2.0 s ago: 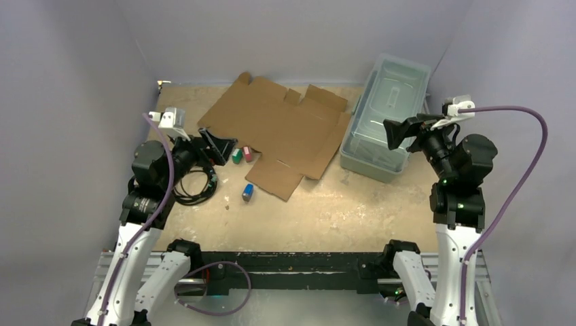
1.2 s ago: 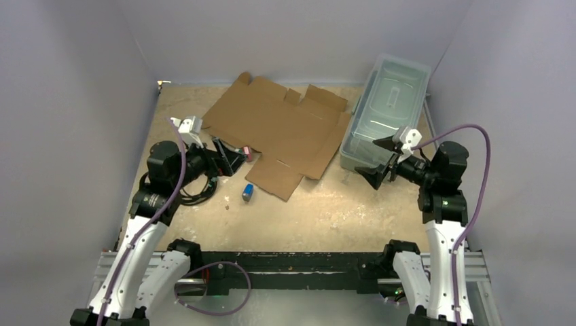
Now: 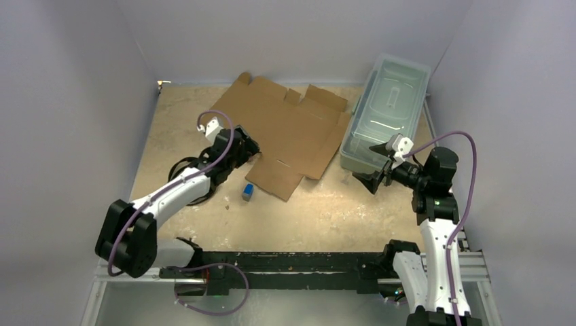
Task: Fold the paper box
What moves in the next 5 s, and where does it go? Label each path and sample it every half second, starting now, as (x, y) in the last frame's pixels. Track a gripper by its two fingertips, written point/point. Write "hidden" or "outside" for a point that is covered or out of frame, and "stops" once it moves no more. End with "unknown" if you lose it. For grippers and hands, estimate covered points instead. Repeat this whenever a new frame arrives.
brown cardboard box: (279, 131) (279, 131) (276, 131) (273, 131) (271, 133) (272, 142) (266, 159) (268, 167) (267, 168) (265, 168) (263, 167)
robot's left gripper: (239, 158)/(257, 145) (255, 151)/(266, 143) (253, 149)/(259, 144) (245, 144)/(245, 144) (236, 129)/(236, 129) (228, 133)/(228, 133) (227, 158)/(227, 158) (233, 175)/(233, 175) (225, 182)/(240, 174) (195, 167)/(213, 151) (204, 160)/(213, 145)
robot's right gripper: (353, 172)/(369, 149) (352, 173)/(368, 150) (352, 173)/(367, 150) (351, 173)/(366, 150) (351, 173)/(366, 150) (350, 174)/(365, 150) (345, 178)/(357, 154) (345, 178)/(357, 155) (344, 179)/(357, 155) stops

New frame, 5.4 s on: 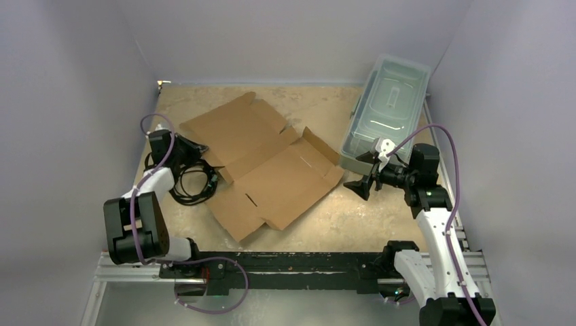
brown cardboard box: (261, 166) (243, 135) (247, 99) (280, 101) (299, 113) (315, 123) (324, 131) (336, 140) (338, 146) (345, 132) (348, 129)
robot's left gripper: (206, 147)/(206, 147) (196, 111)/(196, 111) (212, 75)/(212, 75) (248, 83)/(248, 83) (265, 96)/(265, 96) (282, 107)/(282, 107) (283, 104)/(283, 104) (206, 132)/(231, 144) (240, 163)/(258, 165) (253, 149)/(269, 151) (265, 143)/(277, 144)
robot's right gripper: (344, 183)/(355, 160) (344, 185)/(355, 161) (357, 147)/(367, 113) (362, 119)/(375, 76) (357, 103)/(368, 66) (340, 109)/(348, 78) (342, 102)/(342, 102) (365, 121)/(365, 121) (369, 126)/(369, 126) (383, 111)/(383, 111) (390, 109)/(390, 109)

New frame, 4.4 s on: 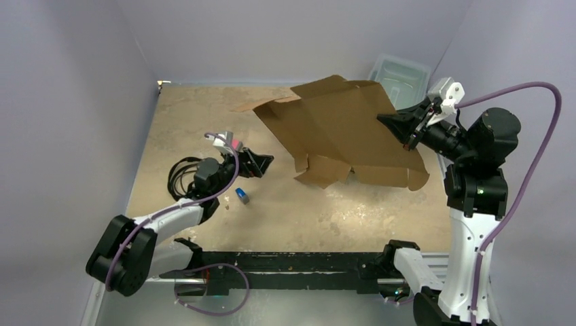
brown cardboard box: (344, 132) (348, 129) (349, 129) (349, 130) (351, 130) (342, 126) (318, 137) (315, 148) (314, 155) stops
robot's left gripper: (254, 153)/(271, 156) (261, 143)/(275, 145) (274, 140)/(283, 140) (286, 141)/(290, 139) (292, 139)/(294, 138) (285, 136)/(285, 136) (253, 148)/(253, 148) (251, 163)/(251, 163) (254, 165)/(254, 165) stops
robot's right gripper: (380, 114)/(380, 114) (390, 109)/(390, 109) (390, 110)/(390, 110) (389, 111)/(389, 111) (389, 113)/(389, 113) (393, 115)/(393, 115) (382, 136)/(382, 136) (369, 155)/(369, 155) (366, 163)/(372, 155) (366, 148)/(374, 138) (372, 137)/(372, 137)

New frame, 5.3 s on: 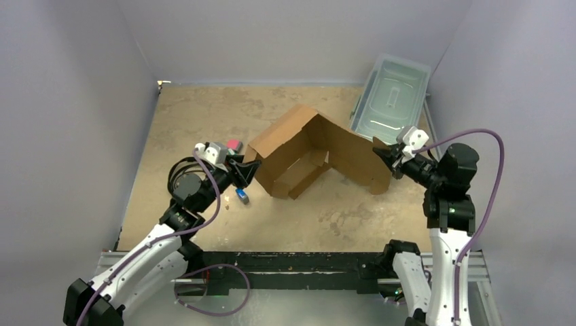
robot's left gripper: (252, 156)/(260, 160) (244, 155)/(259, 164) (247, 129)/(266, 141) (262, 120)/(282, 131) (226, 165)/(245, 170) (253, 168)/(258, 167) (254, 147)/(254, 147) (258, 140)/(258, 140) (256, 135)/(256, 135) (262, 136)/(262, 136) (264, 137)/(264, 137)
robot's right gripper: (374, 147)/(374, 147) (373, 152)/(373, 152) (372, 154)/(372, 154) (371, 155)/(371, 155) (370, 155)/(370, 155) (369, 156)/(369, 156) (363, 162)/(363, 162) (362, 159)/(362, 159) (371, 151)/(375, 148) (371, 138)/(385, 128) (362, 139)/(380, 124)

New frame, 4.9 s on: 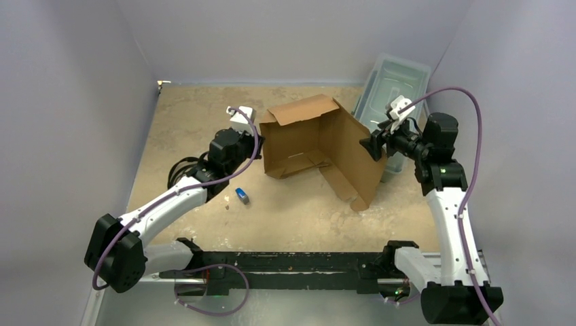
brown cardboard box: (322, 148) (324, 148) (329, 155) (332, 155) (335, 155) (338, 156) (335, 157) (332, 157) (330, 157) stops
robot's left gripper: (264, 137)/(264, 137) (265, 138)/(265, 138) (266, 138)/(266, 138) (267, 138)/(267, 138) (272, 141)/(272, 141) (280, 146)/(285, 147) (262, 148)/(272, 150) (261, 181)/(263, 182) (282, 190)/(282, 190) (277, 175)/(278, 175) (272, 179)/(272, 179)
robot's right gripper: (361, 140)/(378, 126) (364, 130)/(383, 114) (359, 128)/(366, 121) (363, 134)/(366, 131) stops

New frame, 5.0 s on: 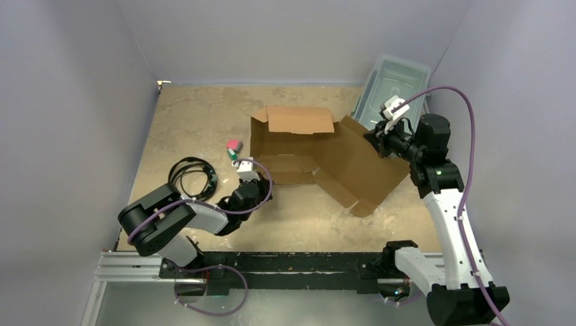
robot's left gripper: (271, 180)/(271, 180) (268, 179)/(269, 179) (256, 175)/(268, 176) (245, 184)/(256, 180) (254, 178)/(263, 176) (251, 171)/(262, 171) (253, 177)/(264, 179) (261, 175)/(266, 175) (269, 174)/(270, 174) (270, 177)/(276, 176) (256, 173)/(268, 172)

